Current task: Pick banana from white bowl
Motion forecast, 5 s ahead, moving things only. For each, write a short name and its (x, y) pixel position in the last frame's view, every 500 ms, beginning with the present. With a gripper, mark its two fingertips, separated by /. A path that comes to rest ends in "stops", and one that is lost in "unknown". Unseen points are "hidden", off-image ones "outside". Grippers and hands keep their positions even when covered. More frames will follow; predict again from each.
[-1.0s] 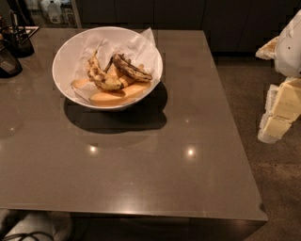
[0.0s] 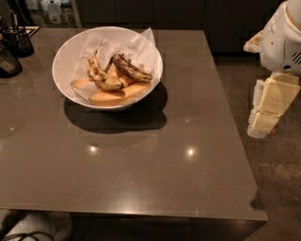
robot gripper: (256, 135)/(255, 120) (227, 119)/(227, 104) (198, 104)/(198, 89) (191, 102)/(190, 87) (168, 96)/(169, 82) (162, 92)/(162, 79) (142, 80)/(143, 68) (137, 78)/(139, 65) (127, 72)/(130, 60) (121, 69)/(124, 57) (122, 71)/(126, 58)

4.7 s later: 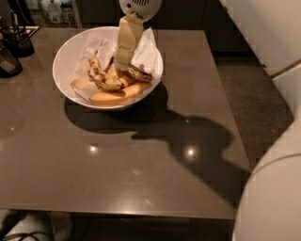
dark overripe banana: (131, 69) (131, 69) (131, 69) (131, 69) (131, 69) (131, 69) (131, 69) (131, 67) (129, 62) (126, 56) (123, 54)
robot gripper: (121, 69)/(124, 56) (123, 73)/(127, 58) (125, 75)/(129, 60) (125, 76)/(130, 61) (124, 76)/(129, 61) (123, 77)/(128, 62) (124, 78)/(129, 64) (125, 76)/(129, 65) (125, 71)/(128, 62) (124, 67)/(126, 58) (122, 66)/(125, 56)

